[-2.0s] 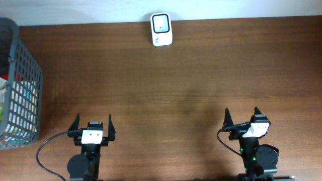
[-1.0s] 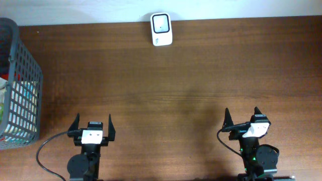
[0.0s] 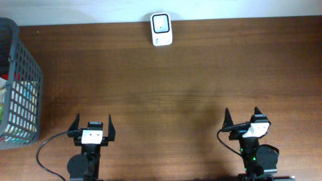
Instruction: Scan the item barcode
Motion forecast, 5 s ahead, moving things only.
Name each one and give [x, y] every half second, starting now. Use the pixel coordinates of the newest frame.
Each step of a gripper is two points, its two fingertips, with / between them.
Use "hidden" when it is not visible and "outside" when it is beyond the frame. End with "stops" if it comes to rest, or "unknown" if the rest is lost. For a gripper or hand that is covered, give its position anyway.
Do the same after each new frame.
white snack bag with blue edges: [21, 108] [21, 108] [21, 108] [21, 108] [21, 108] [21, 108] [21, 108] [21, 106] [21, 99] [21, 93] [22, 93]
left gripper: [78, 113]/[110, 114] [78, 113]/[110, 114] [78, 113]/[110, 114] [80, 108]/[113, 111] [112, 57]/[107, 80] outside outside outside outside outside outside

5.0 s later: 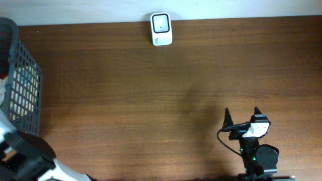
white snack bag with blue edges: [22, 93] [22, 93] [22, 93] [22, 93] [22, 93] [22, 93] [62, 98] [101, 103] [125, 106] stops

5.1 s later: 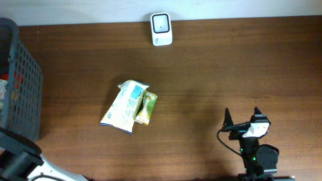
white tube with gold cap: [3, 93] [3, 93] [3, 93] [3, 93] [14, 86] [70, 51] [108, 84] [113, 92] stops
orange spaghetti pack: [7, 106] [7, 106] [7, 106] [7, 106] [7, 106] [7, 106] [7, 106] [7, 106] [7, 106] [6, 104] [3, 87]
left gripper: outside outside outside outside outside [80, 37]/[83, 59] [113, 68]/[114, 84] outside outside outside outside

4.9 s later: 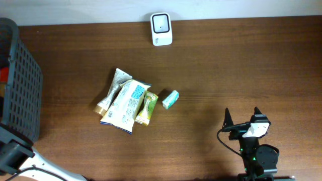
small teal tissue pack: [171, 99] [171, 99] [167, 98] stops
orange spaghetti pack: [3, 98] [4, 45] [186, 84] [185, 94] [185, 99] stops
teal wipes packet: hidden hidden hidden hidden hidden [1, 91] [39, 92] [102, 94] [136, 96] stops
left gripper: outside outside [188, 76]/[184, 92] outside outside outside outside outside [124, 56]/[122, 76] [32, 30]/[38, 55] [32, 30]/[38, 55]
right gripper: [227, 108]/[256, 107] [227, 108]/[256, 107] [227, 108]/[256, 107] [227, 108]/[256, 107] [227, 108]/[256, 107] [227, 108]/[256, 107] [227, 108]/[256, 107] [227, 108]/[256, 107] [227, 108]/[256, 107] [225, 108]/[254, 106] [214, 107]/[236, 101]

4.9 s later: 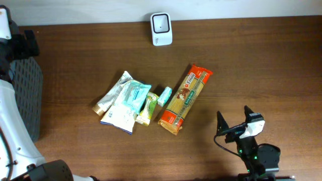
orange spaghetti pack: [185, 99] [185, 99] [184, 99] [213, 96] [207, 98] [195, 100] [195, 100] [189, 100] [195, 100] [202, 99] [207, 98]
right gripper: [218, 111]/[246, 106] [197, 89]/[200, 83] [186, 93]/[191, 85] [207, 90]/[217, 86] [189, 96]/[203, 93] [187, 86]/[194, 75] [195, 91]/[200, 80] [188, 96]/[193, 88] [196, 96]/[199, 86] [200, 93]/[203, 81] [202, 88]/[205, 76]

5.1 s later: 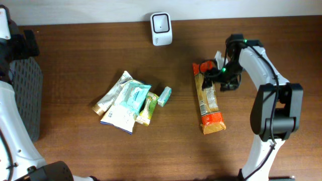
small teal tissue pack: [165, 96] [165, 96] [165, 96] [165, 96] [165, 96] [165, 96] [165, 96] [165, 96] [165, 96] [165, 96] [169, 104]
orange spaghetti pack: [208, 98] [198, 101] [217, 54] [197, 28] [201, 32] [206, 35] [221, 62] [241, 97] [245, 97] [246, 101] [246, 102]
right gripper: [203, 87]/[206, 75] [193, 94]/[199, 86] [213, 53]/[216, 51] [190, 23]/[200, 21] [195, 30]/[203, 27] [200, 38]/[206, 32] [217, 62]/[222, 55] [242, 91]/[248, 85] [229, 87]/[235, 79] [179, 78]/[186, 69] [174, 88]/[177, 77]

